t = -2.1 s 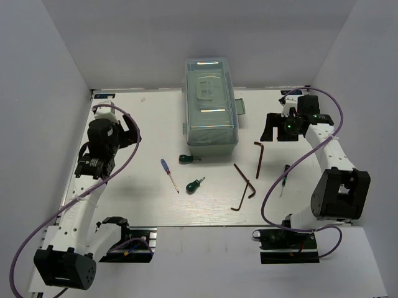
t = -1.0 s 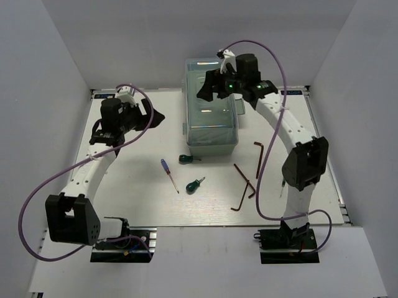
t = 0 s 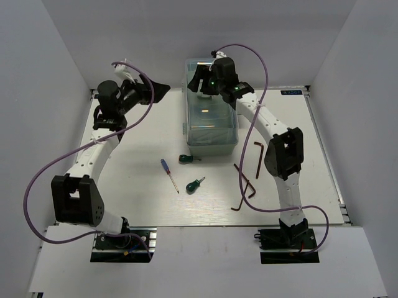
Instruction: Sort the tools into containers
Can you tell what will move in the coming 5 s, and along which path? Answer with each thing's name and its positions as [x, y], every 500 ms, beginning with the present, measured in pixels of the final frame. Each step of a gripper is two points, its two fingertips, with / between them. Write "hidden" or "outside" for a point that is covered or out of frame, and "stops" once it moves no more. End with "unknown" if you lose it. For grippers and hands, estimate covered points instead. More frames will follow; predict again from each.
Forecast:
robot's left gripper: [156, 87]/[169, 86] [157, 82]/[169, 81] [158, 79]/[170, 79] [173, 79]/[180, 74] [180, 76]/[184, 72] [190, 81]/[195, 76] [191, 82]/[198, 75] [191, 81]/[198, 72] [191, 82]/[199, 73] [191, 81]/[198, 73] [196, 84]/[202, 76]

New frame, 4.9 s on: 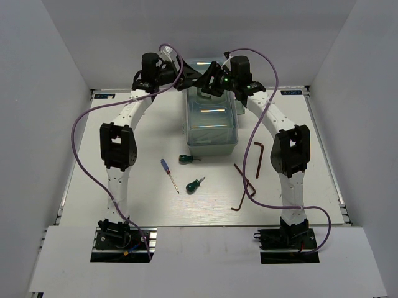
robot's left gripper: [196, 83]/[202, 76] [194, 85]/[201, 77] [194, 86]/[201, 78] [196, 87]/[202, 79] [197, 88]/[203, 80] [199, 90]/[205, 81] [200, 89]/[205, 82] [207, 89]/[207, 89] [206, 89]/[207, 89] [206, 89]/[207, 88] [188, 84]/[188, 83]
robot's right gripper: [193, 85]/[201, 90] [193, 85]/[201, 90] [193, 85]/[201, 90] [193, 86]/[201, 91] [194, 87]/[201, 91] [196, 89]/[206, 93] [242, 104]/[256, 104] [253, 110]/[265, 114] [241, 98]/[250, 103] [241, 109]/[241, 109] [241, 109]/[242, 110]

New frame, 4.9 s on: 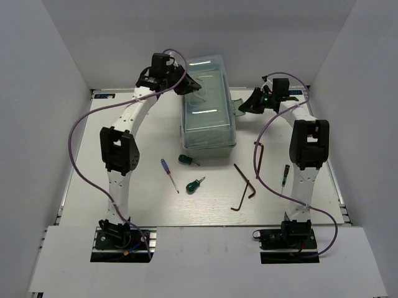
green toolbox with clear lid: [208, 106] [201, 105] [193, 105] [188, 110] stops
blue-handled screwdriver: [169, 174] [169, 174] [169, 174] [170, 191] [175, 213] [177, 220] stops
stubby green screwdriver with orange cap: [188, 160] [188, 160] [188, 160] [202, 169] [202, 172] [201, 173] [201, 173] [201, 173] [201, 173] [201, 173] hidden
large brown hex key: [260, 158] [260, 158] [260, 158] [260, 158] [260, 158] [260, 159] [269, 127] [230, 117] [226, 130] stops
robot's left gripper: [197, 88]/[198, 87] [151, 98]/[152, 97] [131, 110]/[140, 101] [122, 113]/[123, 112] [138, 151]/[147, 149] [151, 182]/[160, 181] [166, 192]/[176, 193] [217, 166]/[228, 173] [239, 173]/[248, 180] [206, 168]/[220, 174] [193, 180]/[207, 185]
robot's right gripper: [241, 109]/[242, 109] [250, 107]/[250, 107] [253, 107]/[262, 113] [271, 117]/[272, 117] [262, 148]/[271, 148] [260, 155]/[260, 155] [269, 124]/[269, 124] [226, 106]/[227, 106] [251, 101]/[251, 101] [249, 173]/[256, 169] [243, 178]/[250, 172]

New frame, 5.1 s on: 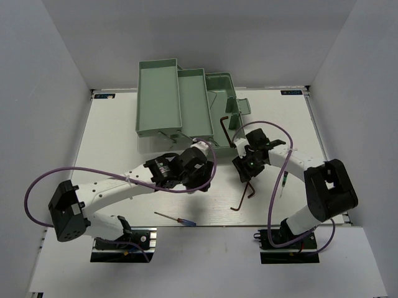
large brown hex key: [246, 180] [248, 179] [255, 126] [228, 112] [225, 119] stops
thin brown hex key: [242, 197] [242, 197] [242, 197] [242, 197] [242, 197] [241, 197] [238, 160] hidden [215, 128] stops
thin black-green precision screwdriver: [284, 179] [284, 179] [284, 179] [284, 179] [284, 179] [284, 179] [284, 179] [284, 179] [284, 179] [284, 176] [258, 134]
robot's left gripper: [195, 179]/[210, 185] [221, 186]/[228, 192] [229, 193]/[238, 204] [231, 193]/[240, 203] [242, 191]/[250, 200] [245, 195]/[245, 195] [243, 169]/[243, 169] [228, 104]/[228, 104] [221, 105]/[232, 107] [208, 123]/[215, 125] [173, 181]/[187, 184]
robot's right gripper: [242, 180]/[249, 175] [245, 176]/[245, 176] [254, 124]/[254, 124] [220, 109]/[230, 106] [254, 107]/[265, 108] [266, 115]/[276, 118] [288, 132]/[288, 132] [288, 153]/[293, 154] [279, 181]/[288, 182] [285, 180]/[286, 180] [271, 121]/[271, 121]

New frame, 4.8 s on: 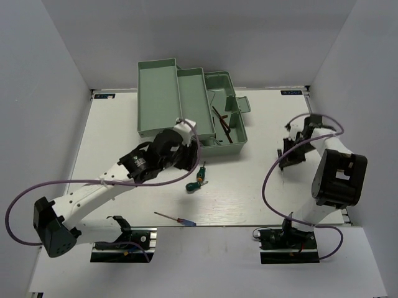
blue-handled screwdriver: [177, 220] [177, 220] [177, 220] [177, 220] [177, 220] [199, 194] hidden hidden [198, 107] stops
thin black-green precision screwdriver: [281, 164] [230, 96] [198, 118] [201, 118] [203, 118] [203, 118] hidden hidden [205, 118] stops
robot's left gripper: [185, 154]/[197, 160] [168, 188]/[184, 186] [169, 212]/[181, 200] [177, 216]/[186, 203] [181, 223]/[189, 213] [187, 210]/[190, 208] [229, 155]/[233, 154] [197, 98]/[201, 97] [190, 97]/[206, 96] [143, 144]/[161, 142] [134, 175]/[150, 170]
robot's right gripper: [281, 165]/[281, 165] [234, 98]/[235, 98] [194, 109]/[201, 109] [208, 107]/[216, 107] [225, 115]/[232, 117] [237, 121]/[240, 122] [246, 141]/[250, 137] [246, 165]/[247, 157] [229, 191]/[225, 176] [206, 193]/[202, 179] [192, 196]/[188, 184]

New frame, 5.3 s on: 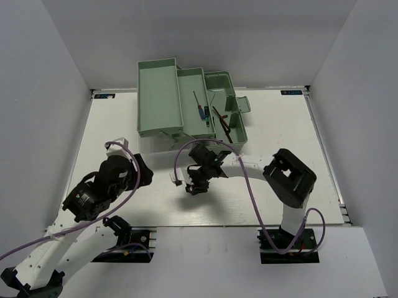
stubby green screwdriver with orange cap: hidden hidden [201, 173] hidden hidden hidden hidden [169, 109] stops
stubby green screwdriver: [195, 186] [188, 156] [172, 100] [169, 110] [169, 116] [170, 120] hidden [170, 121] stops
robot's left gripper: [135, 175]/[152, 171] [155, 178]/[171, 178] [176, 173]/[193, 176] [191, 171]/[209, 177] [197, 174]/[207, 177] [212, 150]/[221, 153] [171, 100]/[180, 99] [156, 92]/[174, 91] [114, 150]/[130, 140] [123, 202]/[137, 190] [134, 196]/[147, 184]
robot's right gripper: [192, 194]/[190, 187] [184, 140]/[184, 130] [166, 100]/[168, 93] [167, 105]/[175, 88] [214, 113]/[226, 100] [235, 125]/[235, 125] [234, 143]/[240, 137] [214, 151]/[216, 138] [186, 178]/[183, 169] [162, 162]/[160, 149] [155, 161]/[152, 152]

